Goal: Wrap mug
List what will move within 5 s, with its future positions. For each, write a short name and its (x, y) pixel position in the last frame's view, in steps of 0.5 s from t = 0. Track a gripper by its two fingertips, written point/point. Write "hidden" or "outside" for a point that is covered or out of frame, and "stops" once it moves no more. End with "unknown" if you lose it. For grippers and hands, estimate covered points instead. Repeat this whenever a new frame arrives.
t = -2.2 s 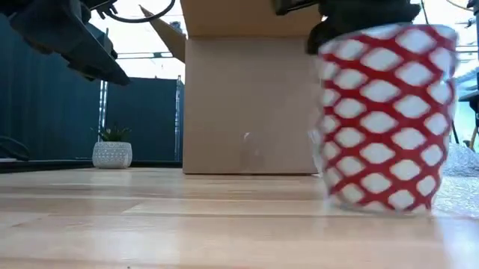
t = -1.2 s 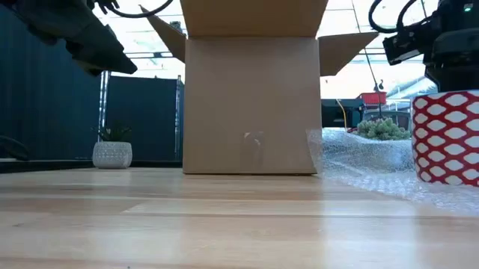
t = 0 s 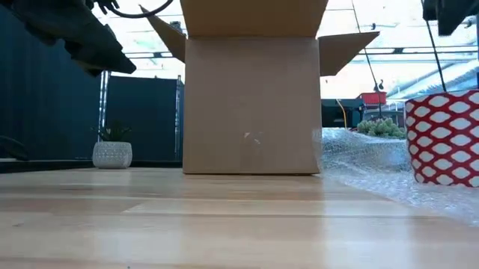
bubble wrap sheet: (419, 172) (419, 172) (419, 172) (419, 172) (419, 172) (419, 172) (420, 167) (423, 142) (422, 134) (416, 140) (416, 138)
right gripper: (445, 34)/(429, 19) outside outside outside outside outside outside outside (410, 83)/(415, 80) (413, 129)/(419, 127) (423, 107)/(430, 105)

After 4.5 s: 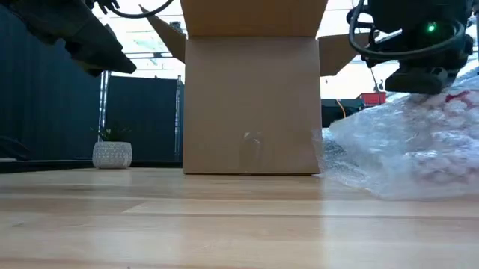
bubble wrap sheet: (416, 140) (416, 138) (416, 137) (416, 137) (417, 139) (418, 142) (418, 143) (414, 145) (412, 146) (411, 146) (408, 145)
bubble wrap sheet: (404, 168) (404, 168) (404, 168) (404, 168) (404, 168) (404, 168) (404, 168) (400, 170) (398, 170) stops
right gripper: (413, 129)/(419, 127) (423, 107)/(430, 105) (432, 85)/(445, 81) (434, 75)/(432, 63) (433, 97)/(422, 66) (433, 135)/(423, 123) (437, 150)/(430, 142) (436, 150)/(429, 142) (435, 150)/(427, 142) (434, 150)/(426, 142) (431, 150)/(423, 142)

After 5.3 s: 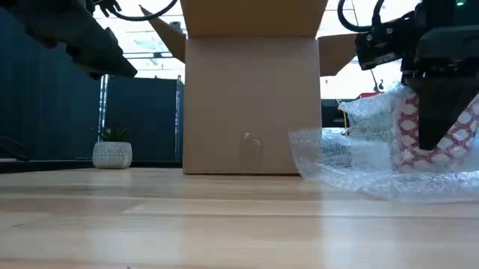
red and white patterned mug: (441, 135) (431, 131) (416, 125) (413, 121) (419, 122) (427, 121) (417, 125) (414, 126) (413, 126) (411, 127) (406, 125)
bubble wrap sheet: (404, 145) (398, 144) (391, 143) (391, 143) (395, 144) (403, 144) (402, 121) (401, 116) (401, 115) (400, 107) (396, 97)
bubble wrap sheet: (391, 172) (384, 176) (372, 182) (363, 185) stops
left gripper: (137, 73)/(130, 75) (136, 73)/(129, 75) (136, 73)/(129, 75) (135, 73)/(129, 75) (135, 73)/(129, 75) (135, 73)/(129, 75) (135, 73)/(129, 75) (149, 19)/(157, 46) (224, 28)/(227, 61) (280, 47)/(278, 80) (300, 33)/(295, 66)
right gripper: (427, 149)/(419, 142) (417, 147)/(410, 140) (403, 144)/(397, 137) (399, 140)/(393, 134) (409, 145)/(400, 137) (429, 150)/(411, 136) (419, 81)/(394, 48) (465, 37)/(445, 19) (478, 33)/(461, 24) (478, 36)/(463, 30) outside

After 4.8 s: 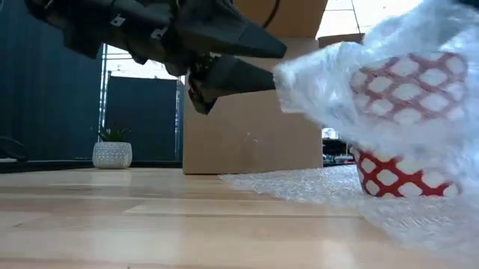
red and white patterned mug: (409, 127) (401, 123) (409, 126) (421, 122) (430, 123) (433, 122) (436, 121) (442, 121) (442, 121) (445, 121) (457, 120)
bubble wrap sheet: (398, 97) (392, 97) (397, 123) (415, 123) (423, 123) (421, 123) (419, 123) (415, 123) (413, 124) (409, 127) (405, 130)
bubble wrap sheet: (362, 185) (361, 186) (359, 188) (367, 188) (373, 191) (375, 192) (377, 194) (379, 194) (379, 194) (385, 195) (395, 196)
left gripper: (285, 51)/(283, 83) (323, 6)/(314, 41) (314, 66)/(305, 88) (389, 52)/(368, 81) (382, 64)/(367, 84) (381, 62)/(366, 83) (380, 60)/(365, 82) (350, 22)/(336, 56) (353, 34)/(337, 75) (392, 28)/(367, 81) (399, 47)/(376, 85)
right gripper: outside (419, 93)/(412, 91) (424, 97)/(416, 94) (442, 91)/(433, 90) (448, 84)/(439, 82) (446, 90)/(437, 88) (445, 97)/(436, 94) (449, 96)/(440, 93) (449, 96)/(440, 93) (447, 88)/(437, 84) (433, 57)/(420, 53)

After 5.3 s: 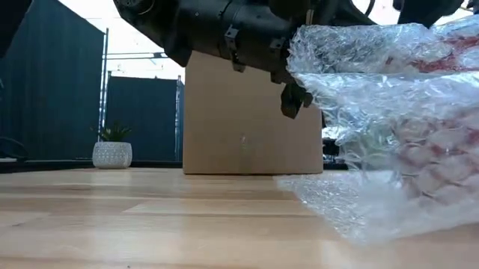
bubble wrap sheet: (412, 129) (419, 120) (419, 121) (419, 122) stops
left gripper: (397, 49)/(374, 86) (382, 56)/(364, 87) (333, 85)/(318, 99) (314, 179)/(305, 180) (317, 179)/(308, 181) stops
right gripper: (421, 46)/(409, 43) (442, 86)/(430, 82) (445, 86)/(433, 82) stops

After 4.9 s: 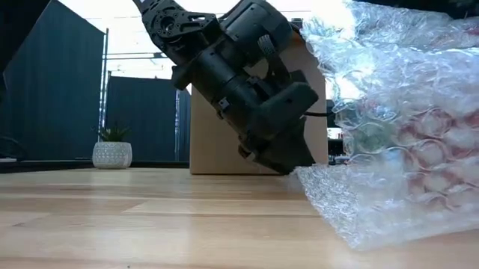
bubble wrap sheet: (416, 123) (414, 123) (412, 123) (413, 122) (415, 120) (428, 119) (448, 116) hidden hidden hidden hidden
bubble wrap sheet: (396, 194) (396, 194) (395, 194) (394, 196) (393, 198) (391, 200) (389, 201) (389, 197) stops
left gripper: (320, 179)/(311, 181) (321, 179)/(312, 181) (321, 179)/(312, 181) (324, 180)/(315, 181) (330, 174)/(319, 177) (328, 171)/(314, 174) (321, 178)/(308, 180) (325, 180)/(315, 181) (329, 181)/(322, 182) (322, 160)/(313, 165) (316, 144)/(305, 151)
right gripper: (448, 84)/(436, 80) (447, 82)/(435, 78) (446, 81)/(434, 77) (450, 78)/(438, 75) (455, 75)/(443, 72) (455, 75)/(443, 72) outside outside (478, 90)/(421, 75) (478, 83)/(444, 73) (478, 78)/(463, 71)

